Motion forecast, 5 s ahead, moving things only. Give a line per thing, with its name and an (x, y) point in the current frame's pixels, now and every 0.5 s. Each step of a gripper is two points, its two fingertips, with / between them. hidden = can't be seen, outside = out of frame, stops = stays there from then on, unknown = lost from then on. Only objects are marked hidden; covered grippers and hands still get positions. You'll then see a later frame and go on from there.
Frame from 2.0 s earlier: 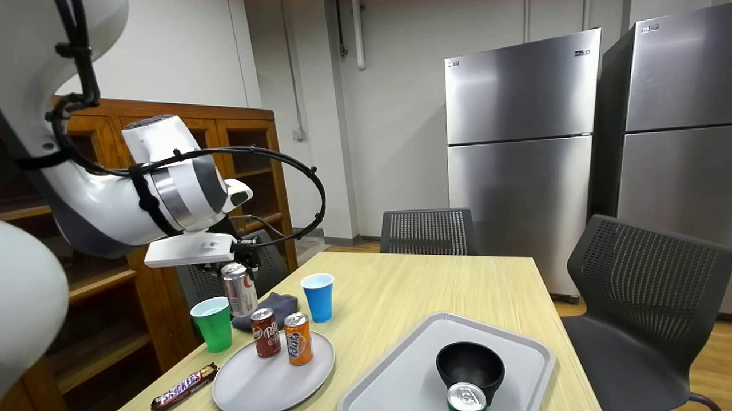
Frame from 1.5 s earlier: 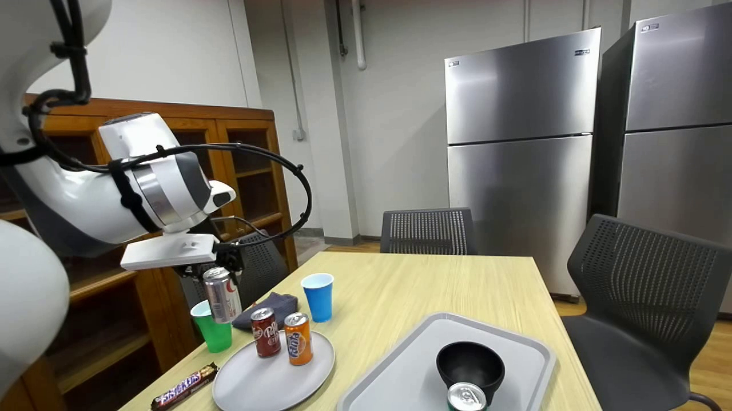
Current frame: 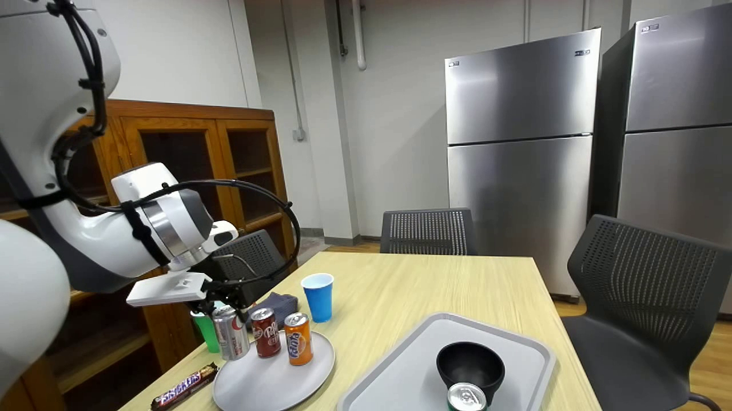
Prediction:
silver Diet Coke can: (230, 333) (229, 342) (234, 350) (240, 355) (242, 359) stops
gripper: (245, 317)/(221, 321) (244, 327)/(221, 330) (247, 336)/(225, 337) (254, 341)/(233, 340) (258, 342)/(236, 341) (265, 328)/(235, 326) (267, 304)/(236, 301) (291, 288)/(260, 284) (333, 283)/(301, 281) (378, 281)/(345, 279) (404, 288)/(370, 283)

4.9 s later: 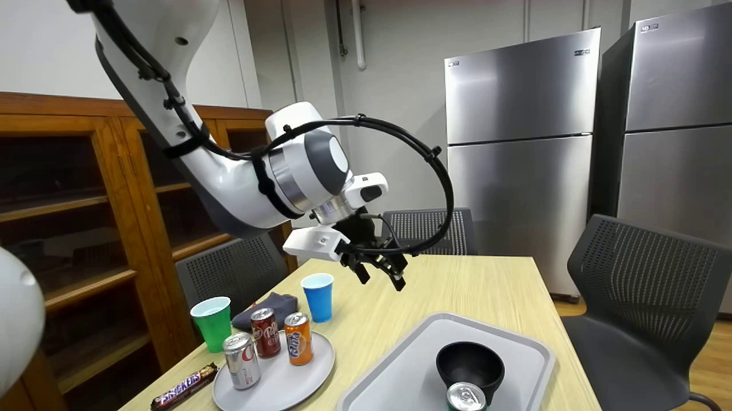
gripper: (401, 286)/(366, 282) (412, 286)/(380, 279) (400, 271)/(373, 263) (373, 261)/(344, 258) (368, 257)/(336, 255) (379, 257)/(347, 254) (405, 261)/(372, 256) (432, 270)/(397, 262) (450, 289)/(415, 276) (464, 330)/(427, 309) (466, 371)/(430, 341)

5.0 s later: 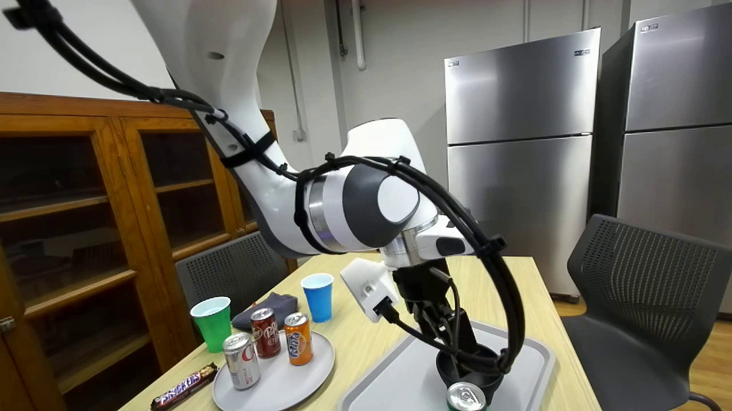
green Sprite can: (467, 409) (467, 409) (467, 409) (467, 409) (467, 406) (467, 396) (456, 380) (418, 361) (380, 342) (344, 341) (308, 340)
gripper: (466, 371)/(430, 341) (467, 408)/(436, 369) outside/(446, 378) outside/(456, 385) outside/(465, 397) (487, 407)/(468, 382) (470, 378)/(451, 358) (429, 353)/(413, 339) (390, 335)/(374, 325) (350, 324)/(334, 316) (314, 327)/(297, 321)

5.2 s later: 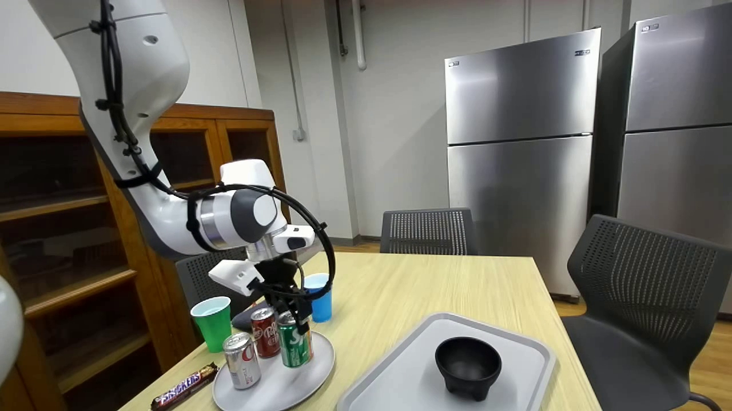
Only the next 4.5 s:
green Sprite can: (294, 339) (286, 345) (283, 352) (280, 360) stops
gripper: (305, 330)/(288, 323) (299, 335)/(281, 329) (295, 340)/(276, 335) (293, 349)/(274, 343) (298, 344)/(272, 336) (300, 332)/(272, 324) (315, 307)/(287, 299) (334, 288)/(305, 281) stops

